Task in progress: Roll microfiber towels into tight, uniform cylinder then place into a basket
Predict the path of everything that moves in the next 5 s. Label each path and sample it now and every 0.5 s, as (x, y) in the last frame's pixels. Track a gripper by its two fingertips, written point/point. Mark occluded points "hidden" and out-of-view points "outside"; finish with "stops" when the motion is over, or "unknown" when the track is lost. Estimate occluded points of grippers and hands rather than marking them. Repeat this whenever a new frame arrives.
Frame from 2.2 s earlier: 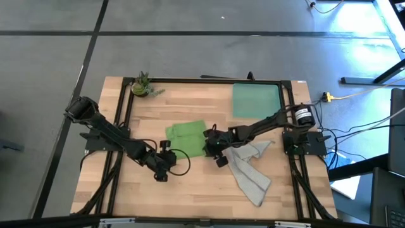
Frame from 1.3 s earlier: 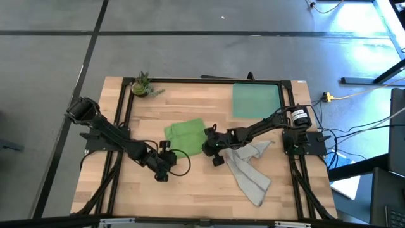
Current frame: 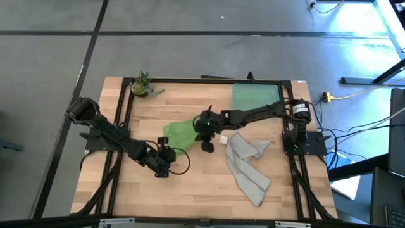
green microfiber towel: (182, 135) (182, 132) (182, 130) (182, 127) (184, 124) (186, 121) (188, 120) stops
robot's left gripper: (175, 154)/(175, 159) (178, 156)/(178, 160) (182, 151)/(182, 156) (180, 140)/(180, 145) (178, 131)/(179, 135) (179, 124)/(179, 128) stops
robot's right gripper: (195, 140)/(195, 139) (195, 132)/(195, 132) (194, 131)/(194, 131) (195, 132)/(195, 131) (196, 131)/(196, 131) (198, 132)/(198, 131) (198, 132)/(198, 131) (198, 129)/(198, 125) (202, 123)/(203, 117) (199, 141)/(198, 134) (201, 127)/(201, 121)

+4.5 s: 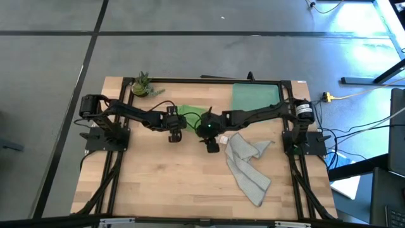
green microfiber towel: (190, 118) (190, 118) (190, 119) (189, 126) (189, 137) (189, 145) stops
robot's left gripper: (179, 123)/(180, 127) (179, 123)/(179, 127) (178, 124)/(178, 128) (176, 133)/(177, 137) (176, 149)/(177, 154) (175, 152)/(176, 157) (178, 145)/(179, 150) stops
robot's right gripper: (199, 141)/(198, 134) (201, 127)/(201, 121) (204, 131)/(204, 126) (206, 139)/(205, 133) (207, 151)/(206, 145) (208, 154)/(206, 149) (208, 154)/(206, 148) (208, 151)/(206, 144) (207, 156)/(204, 150) (204, 158)/(200, 153) (207, 152)/(204, 146)

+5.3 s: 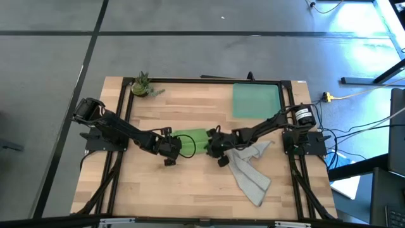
green microfiber towel: (190, 142) (190, 141) (190, 141) (189, 134) (190, 128) (191, 126) (192, 126) (192, 128) (192, 131) stops
robot's left gripper: (176, 144)/(177, 149) (178, 145)/(178, 149) (177, 148)/(177, 153) (173, 154)/(173, 159) (176, 143)/(177, 148) (179, 129)/(179, 133) (180, 128)/(181, 132) (181, 135)/(181, 135) (180, 146)/(180, 146) (179, 145)/(179, 145) (178, 139)/(178, 139)
robot's right gripper: (208, 152)/(206, 147) (207, 148)/(207, 148) (204, 148)/(204, 148) (202, 137)/(202, 136) (202, 131)/(203, 131) stops

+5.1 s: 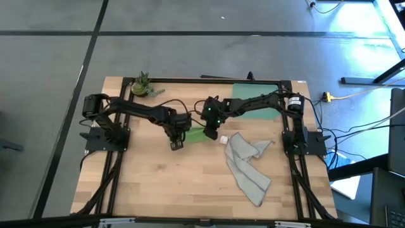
green microfiber towel: (192, 135) (191, 133) (190, 132) (190, 131) (190, 130) (189, 130) (189, 130) (189, 129) (190, 129) stops
robot's left gripper: (179, 139)/(179, 139) (180, 135)/(180, 135) (179, 131)/(179, 131) (178, 131)/(178, 131) (179, 131)/(179, 131) (179, 131)/(179, 131) (179, 131)/(179, 131) (179, 125)/(179, 125) (181, 123)/(182, 125) (181, 115)/(182, 118) (179, 115)/(179, 118)
robot's right gripper: (205, 131)/(205, 131) (206, 131)/(206, 131) (206, 132)/(206, 132) (205, 134)/(205, 131) (209, 125)/(210, 120) (203, 133)/(203, 127) stops

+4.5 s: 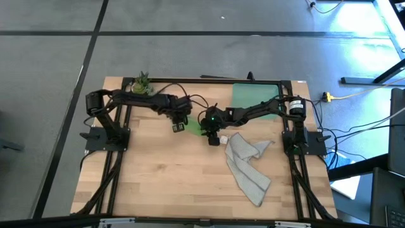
robot's left gripper: (181, 115)/(182, 118) (179, 115)/(179, 118) (177, 124)/(178, 127) (179, 116)/(180, 119) (179, 119)/(179, 123) stops
robot's right gripper: (203, 135)/(203, 130) (203, 135)/(203, 130) (203, 135)/(203, 130) (203, 135)/(203, 130) (203, 135)/(203, 130) (203, 135)/(203, 130) (206, 134)/(205, 127) (209, 131)/(209, 124) (208, 131)/(208, 123) (202, 129)/(202, 122) (202, 131)/(202, 122)

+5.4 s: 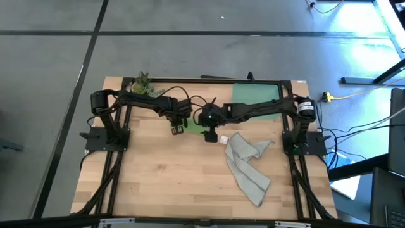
green microfiber towel: (194, 127) (194, 127) (194, 126) (193, 126) (193, 126) (192, 125) (191, 124) (191, 124) (191, 124) (189, 123) (189, 114)
robot's right gripper: (201, 133)/(201, 119) (198, 135)/(198, 120) (196, 132)/(197, 117) (195, 136)/(195, 121) (195, 136)/(195, 121) (196, 133)/(196, 126) (196, 130)/(196, 129) (196, 130)/(196, 129) (196, 130)/(196, 129) (196, 130)/(196, 128) (198, 120)/(198, 119)

